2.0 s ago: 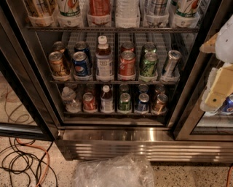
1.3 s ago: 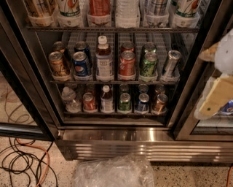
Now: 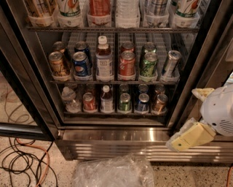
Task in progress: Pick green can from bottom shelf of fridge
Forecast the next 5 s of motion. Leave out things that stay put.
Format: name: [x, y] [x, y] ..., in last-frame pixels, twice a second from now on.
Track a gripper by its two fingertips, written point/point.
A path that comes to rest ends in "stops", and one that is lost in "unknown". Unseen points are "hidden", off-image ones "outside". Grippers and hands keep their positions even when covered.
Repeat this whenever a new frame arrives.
robot gripper: [167, 145]/[192, 91] [153, 154]/[186, 106] [141, 156]/[179, 117] [135, 166]/[174, 133] [131, 165]/[171, 138] [128, 159]/[169, 137] [125, 154]/[168, 136] [125, 152]/[167, 135] [118, 136]/[159, 119] [111, 121]/[151, 103] [112, 123]/[151, 105]

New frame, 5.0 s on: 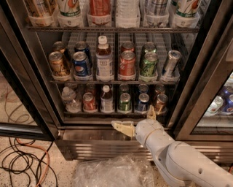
robot gripper: [112, 123]/[151, 105] [108, 126]/[146, 107] [110, 122]/[137, 109] [114, 120]/[130, 112] [109, 124]/[133, 114] [107, 125]/[135, 114] [110, 119]/[129, 113] [105, 119]/[131, 108] [102, 121]/[135, 107] [102, 118]/[133, 103] [102, 111]/[132, 96]

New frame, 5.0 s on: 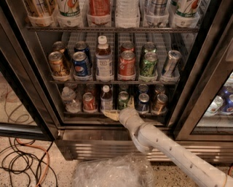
robot gripper: [102, 111]/[132, 96] [103, 111]/[132, 95] [104, 109]/[131, 92] [105, 109]/[130, 93] [106, 108]/[130, 94] [109, 106]/[129, 95] [114, 102]/[129, 95] [115, 102]/[130, 96] [116, 102]/[131, 96] [114, 97]/[130, 93] [115, 100]/[132, 96]

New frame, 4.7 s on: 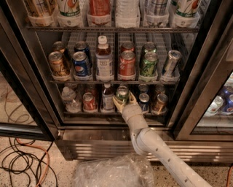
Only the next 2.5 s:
green can: [122, 96] [125, 102] [128, 108] [131, 111] [138, 105] [145, 99]
robot gripper: [113, 96]/[130, 92] [116, 103]/[132, 98] [119, 109]/[135, 103] [123, 111]/[138, 105] [130, 104]/[145, 99] [138, 96]/[151, 92]

